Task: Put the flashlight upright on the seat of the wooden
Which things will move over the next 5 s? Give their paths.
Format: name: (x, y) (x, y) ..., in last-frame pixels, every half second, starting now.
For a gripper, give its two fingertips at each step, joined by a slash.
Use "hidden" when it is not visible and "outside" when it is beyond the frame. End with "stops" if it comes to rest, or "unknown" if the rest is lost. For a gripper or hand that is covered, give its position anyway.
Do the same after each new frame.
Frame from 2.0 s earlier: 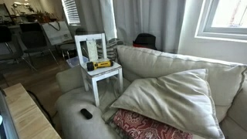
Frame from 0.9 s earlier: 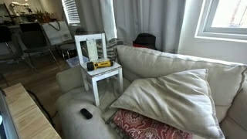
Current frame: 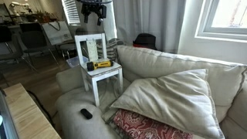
gripper: (99, 26)/(87, 24) (102, 27)/(90, 25) (104, 35)/(95, 32) (108, 50)/(102, 46) (109, 51)/(102, 47) (109, 52)/(102, 48) (109, 59)/(102, 55) (109, 66)/(103, 62) (111, 66)/(106, 61) (110, 66)/(105, 63) (109, 67)/(107, 65)

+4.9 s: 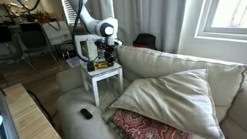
yellow and black flashlight: (100, 65) (99, 65) (98, 62) (99, 60) (100, 58) (101, 57) stops
gripper: (109, 67)/(107, 64) (109, 66)/(106, 64) (107, 61)/(103, 59) (106, 57)/(102, 54) (107, 54)/(102, 52) (104, 52)/(99, 51) (104, 51)/(99, 49) (104, 49)/(99, 48) stops

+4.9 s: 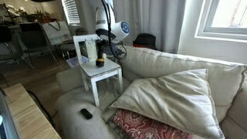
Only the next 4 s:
gripper: (103, 49)/(98, 48) (101, 49)/(96, 49) (101, 48)/(96, 48) (101, 48)/(96, 49) (102, 49)/(97, 49) (104, 53)/(94, 54) (109, 52)/(99, 53) (118, 41)/(107, 41) (114, 28)/(101, 24)

